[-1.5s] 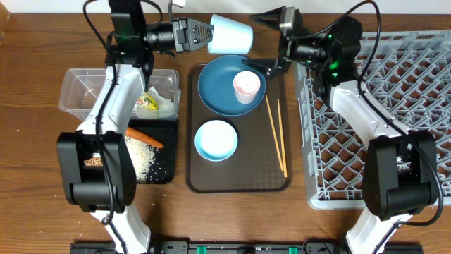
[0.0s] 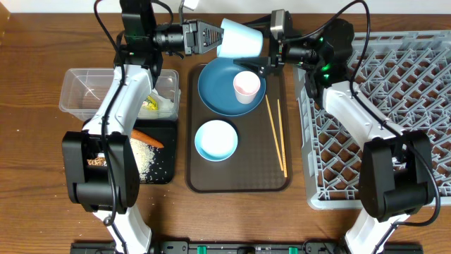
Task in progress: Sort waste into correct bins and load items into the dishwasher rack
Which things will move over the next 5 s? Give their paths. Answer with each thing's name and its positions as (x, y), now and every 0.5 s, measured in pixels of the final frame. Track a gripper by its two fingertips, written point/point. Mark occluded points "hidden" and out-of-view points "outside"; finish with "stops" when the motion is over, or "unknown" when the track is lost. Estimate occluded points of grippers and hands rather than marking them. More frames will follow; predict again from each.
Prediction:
light blue cup: (240, 40) (243, 38) (247, 36) (276, 20) (312, 6) (364, 3) (373, 9) (376, 39) (370, 62) (361, 78) (349, 78)
robot's right gripper: (235, 59)/(238, 31) (236, 55)/(239, 34) (245, 50)/(247, 30) (254, 43)/(257, 23) (311, 10)/outside (355, 3)/(367, 8) (368, 13)/(387, 18) (369, 51)/(389, 54) (362, 76)/(382, 80) (354, 80)/(373, 83) (340, 79)/(359, 81)

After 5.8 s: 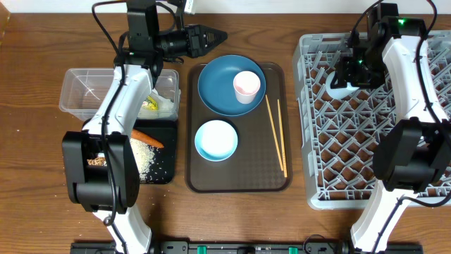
robot's left gripper: (224, 35)/(226, 35) (224, 35)/(226, 35) (224, 34)/(225, 34) (223, 34)/(225, 34) (224, 34)/(225, 34) (223, 34)/(225, 34) (222, 34)/(226, 34) (222, 37)/(224, 37) (231, 61)/(235, 61) (225, 71)/(238, 74) (223, 81)/(235, 83)
robot's right gripper: (336, 86)/(355, 88) (336, 85)/(354, 86) (337, 82)/(355, 83) (346, 84)/(364, 86) (346, 86)/(364, 88) (341, 88)/(359, 89) (337, 88)/(363, 89) (338, 73)/(365, 74) (336, 54)/(363, 54) stops

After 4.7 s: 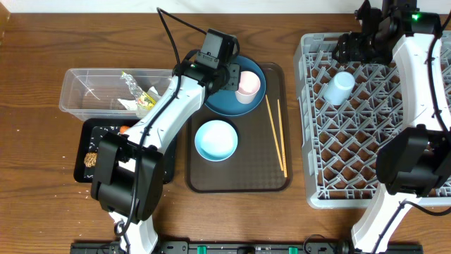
pink cup: (247, 87) (247, 87) (247, 87) (247, 89) (245, 92) (244, 76) (243, 60) (238, 48) (229, 42) (227, 41) (235, 44)
robot's left gripper: (224, 73)/(236, 76) (223, 83)/(235, 85) (228, 79)/(240, 81) (235, 90)/(246, 93) (236, 90)/(237, 90) (228, 41)/(228, 41) (241, 44)/(241, 45) (237, 44)/(237, 44) (218, 32)/(218, 32) (222, 34)/(223, 34) (231, 37)/(231, 37)
robot's right gripper: (336, 55)/(362, 56) (335, 56)/(362, 57) (335, 56)/(362, 57) (335, 57)/(362, 58) (335, 57)/(362, 58) (311, 48)/(332, 44) (281, 48)/(284, 26) (261, 56)/(259, 29) (258, 57)/(255, 30) (247, 60)/(243, 30) (237, 63)/(232, 31)

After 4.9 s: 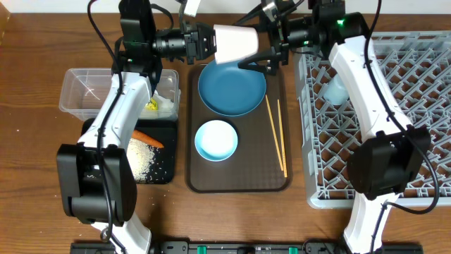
pink cup: (235, 44) (235, 44) (235, 44) (248, 33) (269, 16) (332, 32) (378, 50) (389, 56) (386, 61) (383, 66) (380, 68)
robot's left gripper: (231, 37)/(231, 38) (231, 37)/(231, 38) (231, 37)/(232, 39) (227, 40)/(229, 41) (217, 38)/(222, 40) (214, 37)/(220, 38) (218, 39)/(224, 40) (220, 41)/(225, 42) stops
robot's right gripper: (238, 63)/(234, 30) (234, 59)/(230, 34) (233, 55)/(231, 36) (236, 43)/(237, 25) (265, 23)/(271, 10) (339, 35)/(358, 33) (375, 48)/(397, 48) (381, 63)/(401, 65) (380, 62)/(399, 64) (378, 62)/(397, 64) (373, 67)/(392, 69)

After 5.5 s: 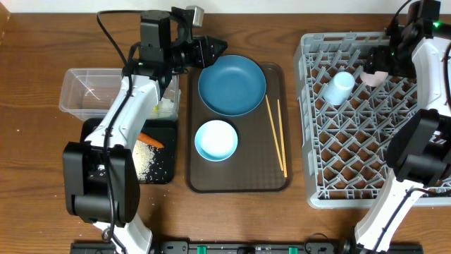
dark blue plate: (232, 85) (232, 85) (232, 85) (232, 85) (232, 85) (232, 85) (232, 85) (229, 87) (226, 91) (227, 95) (231, 92)
robot's left gripper: (219, 43)/(226, 44) (207, 50)/(215, 50) (192, 63)/(201, 62) (185, 69)/(195, 69) (186, 69)/(196, 69) (174, 67)/(206, 68) stops
robot's right gripper: (368, 69)/(396, 72) (367, 42)/(394, 45) (299, 34)/(323, 27) (261, 48)/(284, 35) (248, 52)/(272, 37) (246, 64)/(268, 49) (247, 71)/(265, 62) (240, 86)/(254, 79) (245, 82)/(249, 80) (246, 79)/(247, 79) (248, 77)/(248, 77)

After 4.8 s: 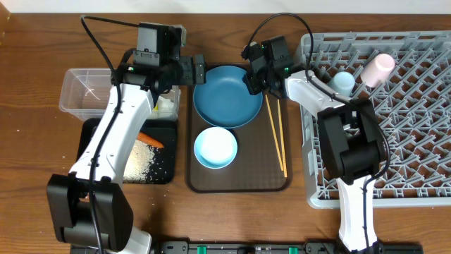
dark blue plate: (228, 97) (235, 85) (242, 74) (309, 93) (376, 111) (434, 130) (450, 146) (450, 145) (450, 143) (450, 141) (442, 139)
robot's left gripper: (174, 66)/(206, 68) (174, 65)/(206, 67) (172, 64)/(205, 65) (172, 57)/(205, 59) (172, 38)/(206, 40) (172, 37)/(206, 39) (172, 37)/(206, 40) (172, 38)/(206, 40) (172, 42)/(206, 44) (168, 42)/(202, 44) (168, 43)/(202, 44)
robot's right gripper: (246, 79)/(246, 79) (256, 68)/(256, 68) (267, 51)/(267, 51) (361, 42)/(361, 42) (447, 84)/(447, 84) outside outside outside outside outside outside

